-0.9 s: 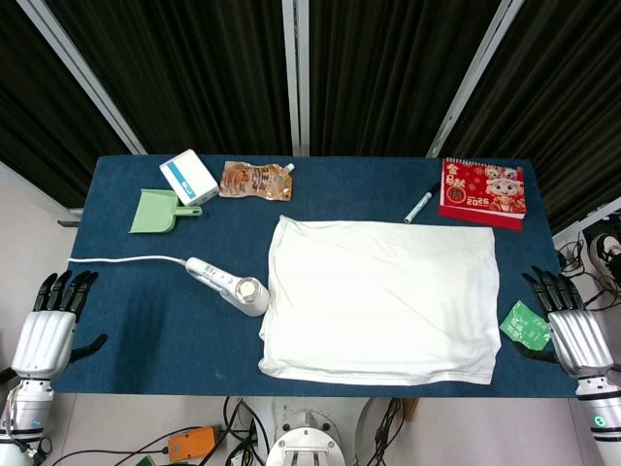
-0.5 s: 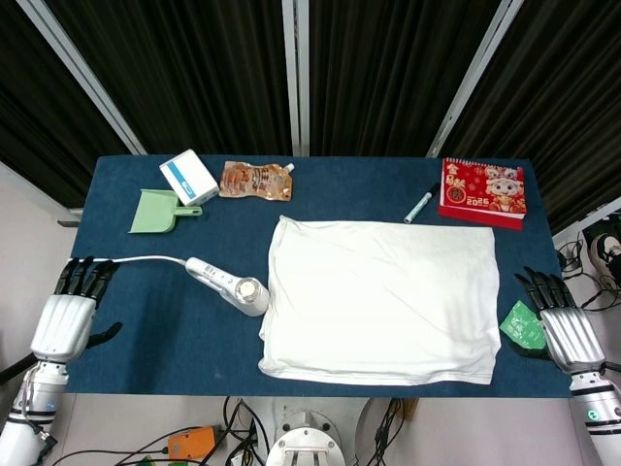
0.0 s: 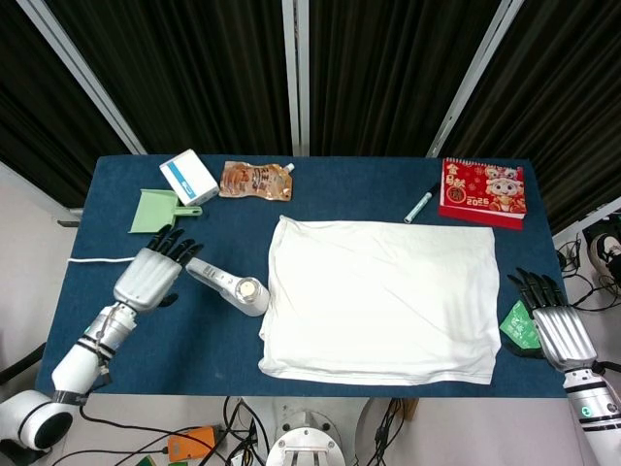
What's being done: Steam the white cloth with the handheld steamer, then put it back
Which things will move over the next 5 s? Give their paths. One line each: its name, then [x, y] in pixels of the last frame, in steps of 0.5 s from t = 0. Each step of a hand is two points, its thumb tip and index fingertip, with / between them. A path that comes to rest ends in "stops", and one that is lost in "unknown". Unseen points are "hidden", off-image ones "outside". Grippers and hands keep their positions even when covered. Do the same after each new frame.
white handheld steamer: [230, 287] [230, 287] [230, 287] [230, 287] [230, 288] [226, 292] [217, 288] [233, 283] [285, 290] [296, 289] [268, 268]
left hand: [177, 296]/[202, 246] [200, 295]/[228, 258] [207, 294]/[234, 263] [209, 297]/[234, 269] [211, 301]/[234, 272] [210, 304]/[229, 278] [207, 300]/[218, 277] [225, 295]/[231, 271] [277, 300]/[284, 273] [292, 299]/[296, 274] [267, 282]/[268, 257]
right hand: [507, 345]/[508, 276] [495, 354]/[493, 287] [494, 356]/[493, 289] [495, 357]/[494, 290] [496, 357]/[495, 291] [498, 357]/[497, 291] [491, 358]/[488, 292] [478, 364]/[469, 299] [469, 358]/[452, 312] [470, 350]/[451, 315] [471, 350]/[453, 315]

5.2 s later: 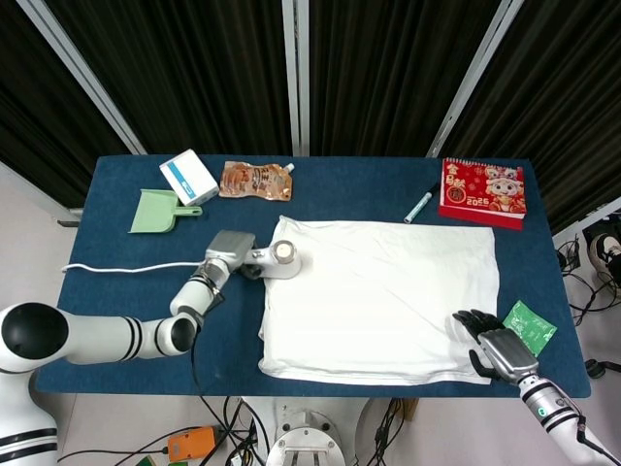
white handheld steamer: [257, 260] [279, 279] [289, 305] [236, 296] [282, 302] [329, 302] [297, 267] [274, 251] [257, 256] [216, 256] [205, 259]
left hand: [257, 275]/[256, 250] [276, 291]/[277, 266] [285, 317]/[289, 292] [233, 311]/[233, 286] [281, 315]/[284, 289] [325, 313]/[331, 290] [297, 279]/[296, 256] [276, 264]/[270, 241] [258, 270]/[252, 244] [213, 272]/[207, 238] [192, 285]/[194, 231]
right hand: [472, 350]/[453, 315] [470, 349]/[453, 313] [469, 349]/[451, 313] [468, 347]/[450, 312] [470, 349]/[451, 313] [472, 350]/[454, 315] [473, 350]/[455, 314] [473, 349]/[455, 314] [473, 349]/[456, 312] [476, 346]/[459, 309] [481, 342]/[466, 304]

